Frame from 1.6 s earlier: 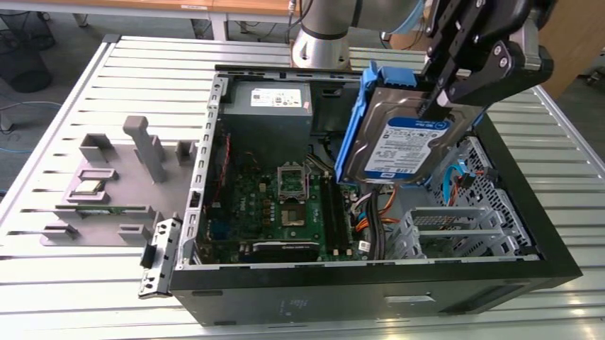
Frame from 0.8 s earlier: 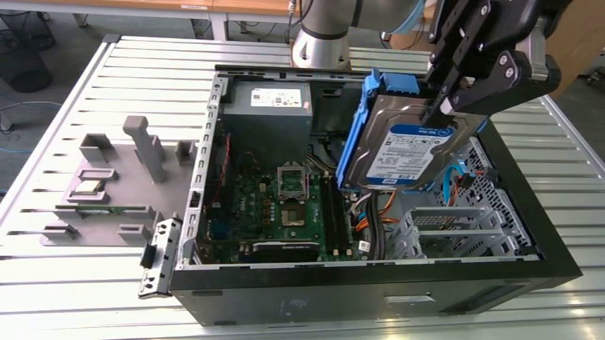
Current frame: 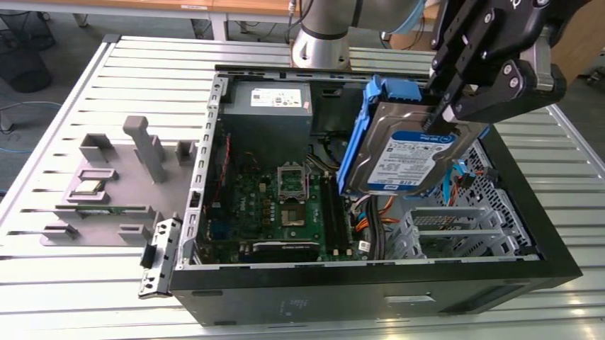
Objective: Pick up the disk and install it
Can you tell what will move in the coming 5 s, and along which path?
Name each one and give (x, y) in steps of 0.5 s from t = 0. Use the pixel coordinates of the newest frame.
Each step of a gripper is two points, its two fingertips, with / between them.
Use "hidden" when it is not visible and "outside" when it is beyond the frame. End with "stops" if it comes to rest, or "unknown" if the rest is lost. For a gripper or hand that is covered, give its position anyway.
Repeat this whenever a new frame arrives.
hard disk in blue caddy: (412, 143) (413, 144) (414, 145) (418, 146) (421, 146) (431, 147) (442, 147) (450, 148) (457, 150) (464, 151) (470, 153)
gripper: (424, 107)/(430, 129) (424, 109)/(431, 130) (424, 109)/(431, 130) (425, 109)/(431, 131) (433, 110)/(440, 131) (445, 110)/(452, 131) (457, 110)/(465, 132) (468, 111)/(477, 132) (476, 113)/(485, 134) (482, 115)/(492, 136) (487, 117)/(497, 138)

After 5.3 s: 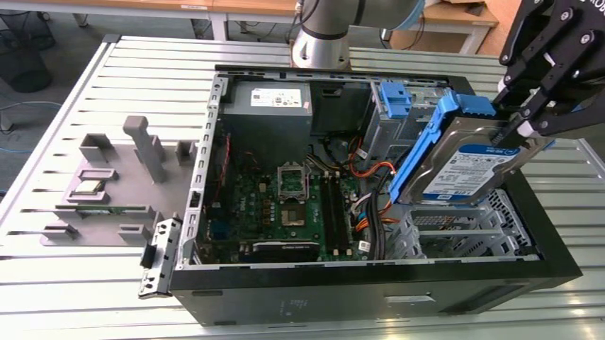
hard disk in blue caddy: (473, 155) (479, 157) (485, 160) (489, 162) (492, 163) (493, 164) (493, 166) (494, 168) stops
gripper: (490, 118)/(500, 140) (498, 120)/(508, 142) (504, 123)/(515, 144) (511, 125)/(522, 147) (513, 126)/(524, 148) (513, 127)/(524, 148) (513, 129)/(524, 151) (514, 131)/(525, 153) stops

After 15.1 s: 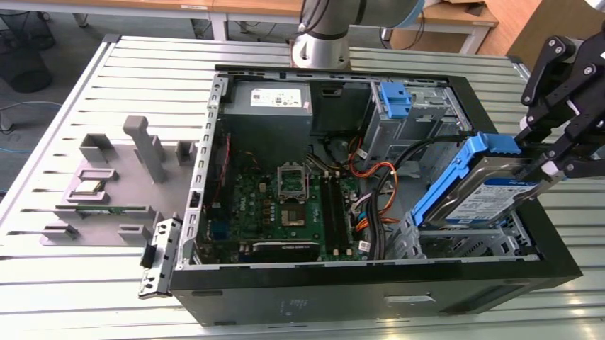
hard disk in blue caddy: (494, 186) (492, 188) (490, 191) (487, 194) (484, 197) (481, 200) (478, 202) (477, 203) (475, 205) (472, 208) (470, 211)
gripper: (514, 151)/(525, 173) (512, 154)/(523, 175) (509, 157)/(520, 179) (506, 162)/(516, 183) (502, 166)/(512, 187) (499, 170)/(509, 191) (496, 172)/(506, 193) (495, 173)/(504, 194) (493, 175)/(502, 196) (488, 180)/(497, 201) (485, 184)/(494, 204)

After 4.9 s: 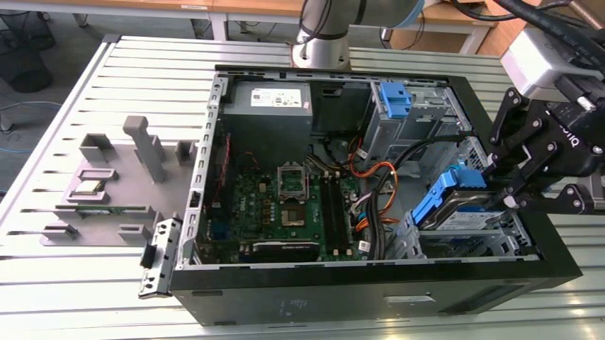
hard disk in blue caddy: (470, 211) (470, 211) (457, 225) (443, 240) stops
gripper: (485, 183)/(494, 204) (485, 184)/(494, 204) (485, 183)/(494, 205) (484, 181)/(495, 207) (480, 184)/(491, 211) (477, 188)/(487, 214) (474, 191)/(484, 217) (470, 192)/(480, 218) (468, 191)/(478, 217) (466, 187)/(475, 212) (464, 184)/(473, 208)

